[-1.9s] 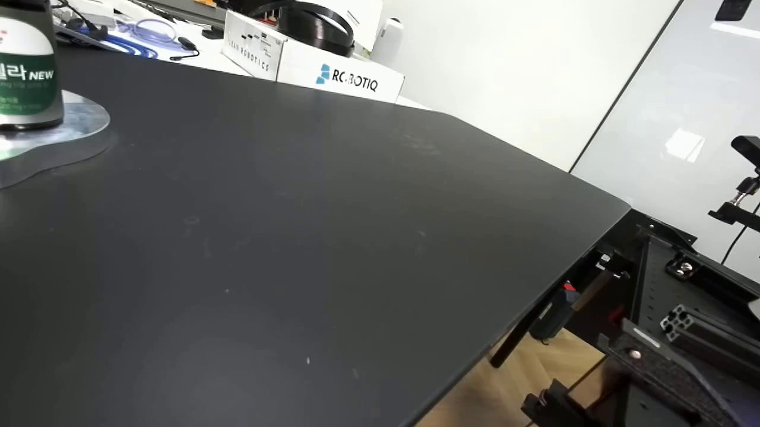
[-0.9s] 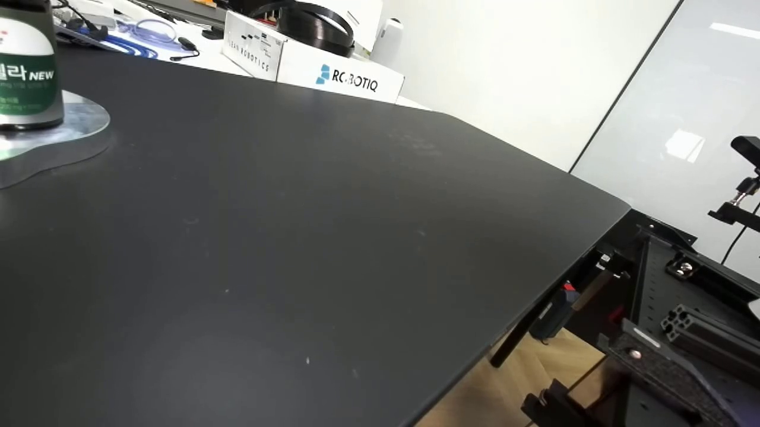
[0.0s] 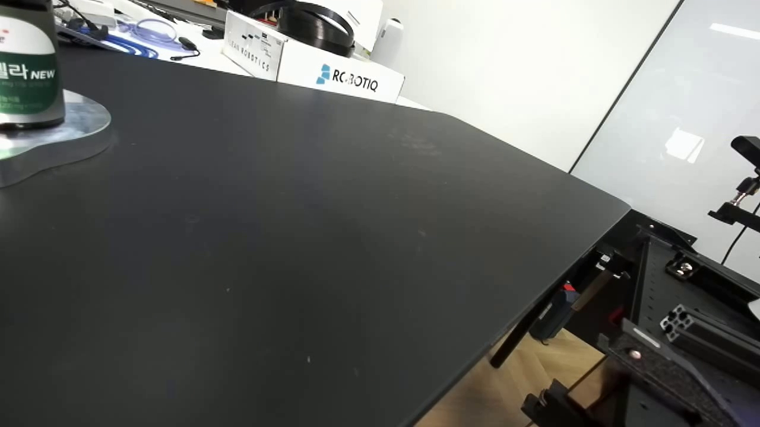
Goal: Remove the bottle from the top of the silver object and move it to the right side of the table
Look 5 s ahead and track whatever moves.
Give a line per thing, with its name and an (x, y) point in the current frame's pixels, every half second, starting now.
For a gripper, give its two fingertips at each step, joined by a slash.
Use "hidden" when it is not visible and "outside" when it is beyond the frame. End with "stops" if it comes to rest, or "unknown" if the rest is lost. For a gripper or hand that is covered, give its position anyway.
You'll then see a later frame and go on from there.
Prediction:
dark bottle with green and white label: (24, 57) (24, 57) (24, 57) (24, 57) (24, 57) (24, 57) (24, 57) (24, 57) (31, 52) (55, 34) (123, 8)

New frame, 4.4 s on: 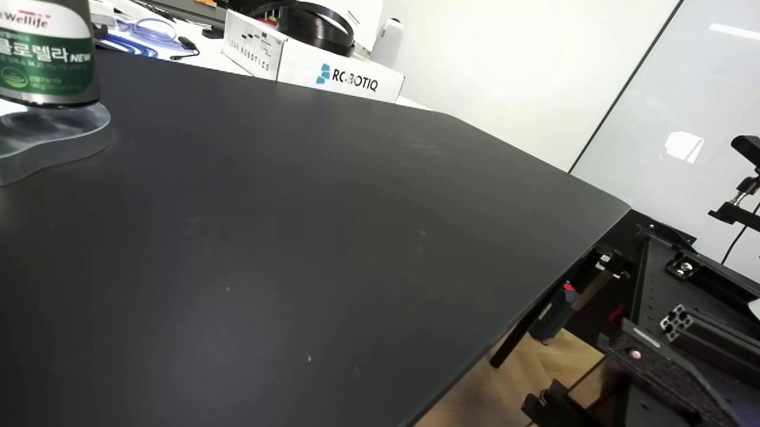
dark bottle with green and white label: (45, 42) (100, 8) (215, 7) (287, 16) (309, 21) (312, 26) (317, 43) (323, 61) (328, 77) stops
black robot gripper: outside outside outside outside outside outside outside outside (320, 49)/(349, 55) (320, 23)/(348, 31) outside

